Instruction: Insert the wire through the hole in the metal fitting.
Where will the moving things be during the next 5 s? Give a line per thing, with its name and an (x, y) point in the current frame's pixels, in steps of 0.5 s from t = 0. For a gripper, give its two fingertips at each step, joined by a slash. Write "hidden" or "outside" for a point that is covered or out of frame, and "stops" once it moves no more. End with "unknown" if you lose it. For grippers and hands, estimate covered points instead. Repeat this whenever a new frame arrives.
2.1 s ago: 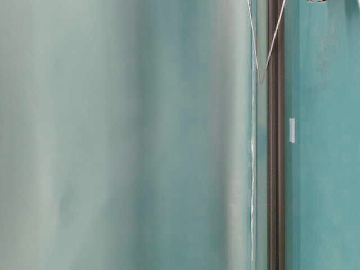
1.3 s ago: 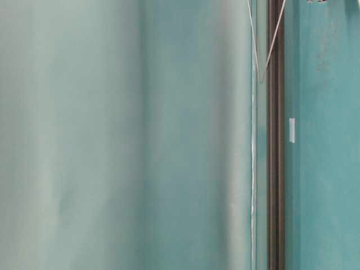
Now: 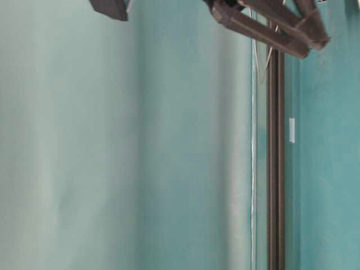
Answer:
white wire: (359, 3) hidden hidden hidden hidden hidden (350, 59) (309, 63) (289, 44) (299, 33) (317, 24)
right gripper: (306, 55)/(325, 44) (332, 52)/(350, 42) (353, 49)/(359, 39) (358, 48)/(359, 38) (359, 48)/(359, 40) (359, 47)/(359, 43) (346, 45)/(349, 41) (299, 32)/(304, 26) (280, 13)/(284, 9) outside outside

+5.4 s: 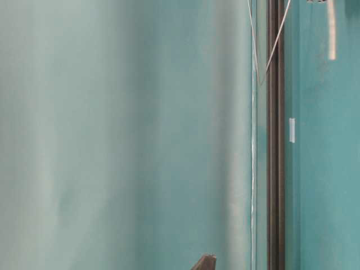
left gripper: (206, 255)/(213, 257) (237, 254)/(245, 257) (267, 253)/(277, 256) (317, 251)/(325, 254) (347, 251)/(355, 254) (341, 254)/(350, 258) (336, 257)/(345, 261) (335, 256)/(344, 261) (334, 256)/(344, 260) (335, 256)/(345, 261) (338, 257)/(347, 261)

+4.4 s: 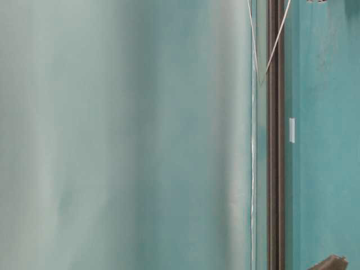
left gripper: (335, 256)/(344, 260) (338, 257)/(347, 262) (339, 257)/(349, 261) (340, 256)/(350, 261) (342, 256)/(352, 260) (345, 255)/(355, 260) (346, 255)/(356, 260) (346, 255)/(356, 259) (344, 252)/(354, 256) (351, 245)/(359, 249) outside

